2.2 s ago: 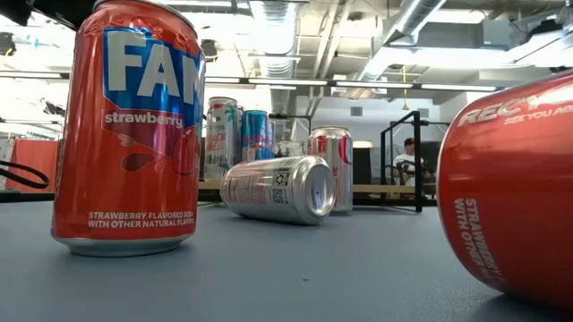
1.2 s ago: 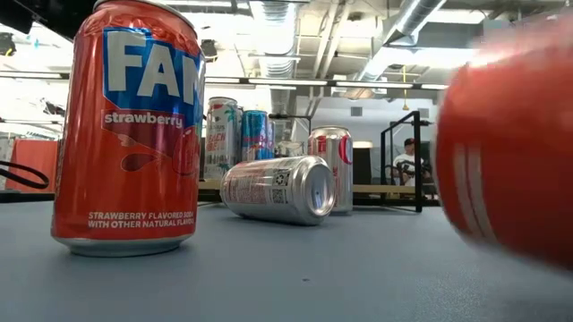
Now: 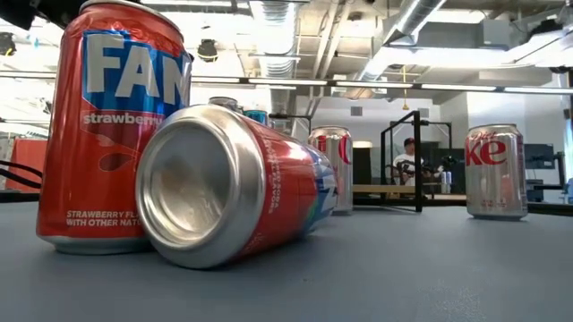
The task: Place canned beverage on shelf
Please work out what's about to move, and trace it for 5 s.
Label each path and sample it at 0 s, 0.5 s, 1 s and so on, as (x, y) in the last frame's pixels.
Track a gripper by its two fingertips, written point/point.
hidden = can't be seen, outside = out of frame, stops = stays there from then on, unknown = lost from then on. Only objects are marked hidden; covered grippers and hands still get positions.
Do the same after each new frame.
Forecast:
silver Diet Coke can: (330, 170) (330, 170) (330, 170) (330, 170) (330, 170) (330, 170) (330, 170) (318, 169) (312, 169) stops
robot's left gripper: (195, 60)/(168, 26) (191, 46)/(163, 11) (201, 59)/(183, 30) (201, 60)/(183, 30) (200, 61)/(183, 31) (199, 64)/(182, 36) (200, 66)/(185, 39) (200, 66)/(185, 38) (200, 66)/(185, 39) (200, 67)/(184, 40) (198, 72)/(183, 45)
robot's right gripper: outside/(371, 1) (341, 46)/(324, 50) (340, 107)/(317, 109) (339, 118)/(310, 119) (337, 120)/(308, 122) (347, 143)/(316, 142) (345, 145)/(319, 144) (310, 135)/(320, 145) (285, 126)/(303, 135) (316, 114)/(296, 114) (323, 120)/(299, 121)

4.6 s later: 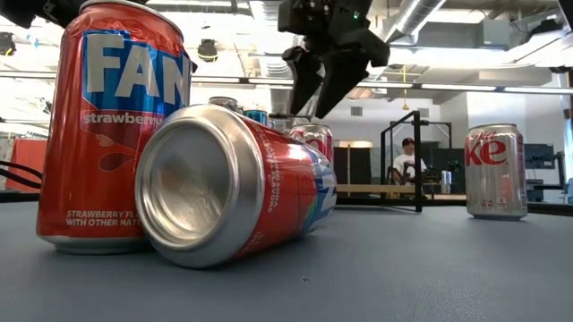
silver Diet Coke can: (312, 169) (312, 169) (312, 169) (312, 169) (312, 163) (312, 149) (311, 154) (310, 158) (306, 159) (301, 158) (298, 158)
robot's left gripper: (199, 68)/(184, 41) (198, 72)/(183, 45) (198, 76)/(186, 52) (198, 77)/(186, 53) (198, 77)/(186, 52) (198, 77)/(186, 52) (198, 77)/(187, 54) (196, 83)/(185, 62) (196, 89)/(187, 69) stops
robot's right gripper: (315, 115)/(293, 113) (315, 119)/(292, 118) (318, 124)/(292, 124) (320, 140)/(299, 138) (307, 137)/(306, 140) (308, 109)/(311, 114) (304, 115)/(310, 115) (306, 137)/(309, 135) (302, 136)/(306, 134) (296, 134)/(300, 132) (295, 133)/(299, 131)

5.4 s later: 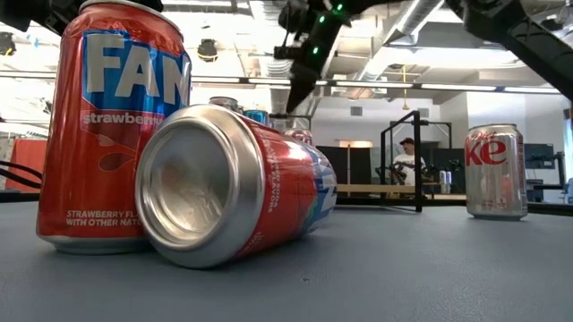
robot's left gripper: (194, 90)/(184, 70) (191, 88)/(176, 65) (185, 86)/(167, 61) (186, 88)/(170, 63) (186, 87)/(170, 63) (186, 87)/(170, 62) (186, 88)/(172, 63) (186, 89)/(171, 64) (186, 89)/(171, 65) (186, 92)/(174, 70) (188, 95)/(179, 74)
robot's right gripper: (287, 113)/(291, 110) (313, 101)/(317, 103) (316, 138)/(317, 138) (309, 138)/(309, 138) (304, 121)/(304, 121) (283, 129)/(283, 129) (277, 127)/(277, 127) (288, 133)/(288, 133) (298, 136)/(298, 136) (296, 111)/(296, 111) (292, 126)/(292, 126)

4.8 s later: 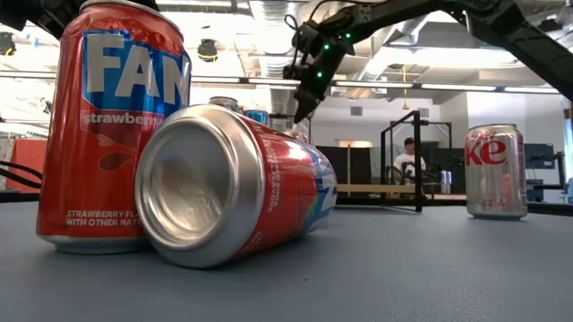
robot's right gripper: (295, 124)/(295, 124) (290, 125)/(290, 125) (290, 128)/(290, 128) (295, 132)/(295, 132) (295, 121)/(295, 121) (319, 128)/(319, 128) (307, 126)/(307, 126) (305, 139)/(305, 139) (313, 128)/(313, 128) (301, 118)/(301, 118) (292, 130)/(292, 130)

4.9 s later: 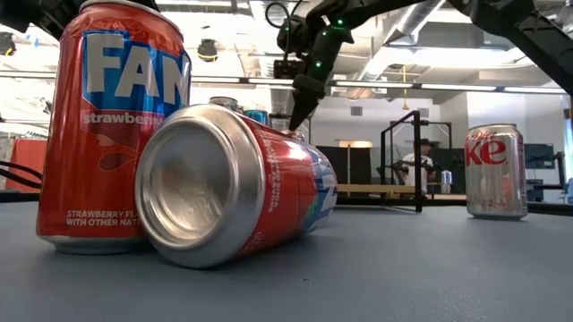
robot's left gripper: (185, 96)/(173, 74) (185, 97)/(173, 75) (186, 95)/(174, 72) (186, 95)/(174, 71) (186, 95)/(174, 71) (189, 97)/(182, 77) (191, 98)/(185, 77) (190, 98)/(183, 75) (190, 98)/(183, 76) (190, 97)/(182, 75) (194, 85)/(181, 60)
robot's right gripper: (291, 129)/(291, 129) (298, 132)/(298, 132) (288, 128)/(288, 128) (295, 137)/(295, 137) (313, 123)/(313, 123) (292, 125)/(292, 125) (282, 127)/(282, 127) (290, 133)/(290, 133) (297, 136)/(297, 136) (295, 115)/(295, 115) (355, 53)/(355, 55)

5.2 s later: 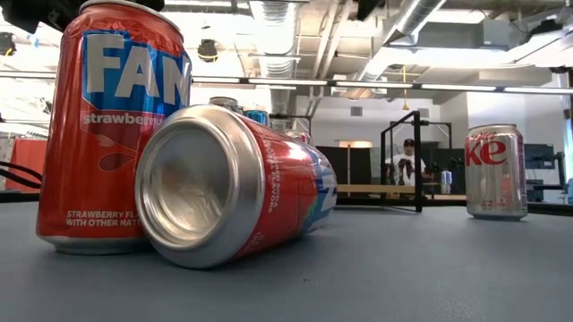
silver Diet Coke can: (495, 172) (495, 172) (495, 172) (495, 172) (495, 172) (495, 172) (495, 172) (455, 153) (412, 133) (335, 138) (318, 147)
robot's left gripper: (195, 82)/(182, 56) (188, 82)/(168, 53) (192, 82)/(175, 54) (191, 81)/(174, 53) (191, 81)/(173, 54) (192, 84)/(175, 57) (191, 86)/(173, 59) (190, 85)/(172, 57) (191, 85)/(174, 57) (191, 86)/(174, 58) (188, 91)/(171, 65)
robot's right gripper: (362, 16)/(360, 25) (459, 71)/(455, 76) (498, 98)/(506, 99) (490, 105)/(498, 108) (488, 131)/(501, 132) (481, 136)/(494, 139) (490, 146)/(501, 149) (461, 115)/(465, 123) (410, 93)/(410, 102) (334, 104)/(331, 108) (320, 118)/(311, 117)

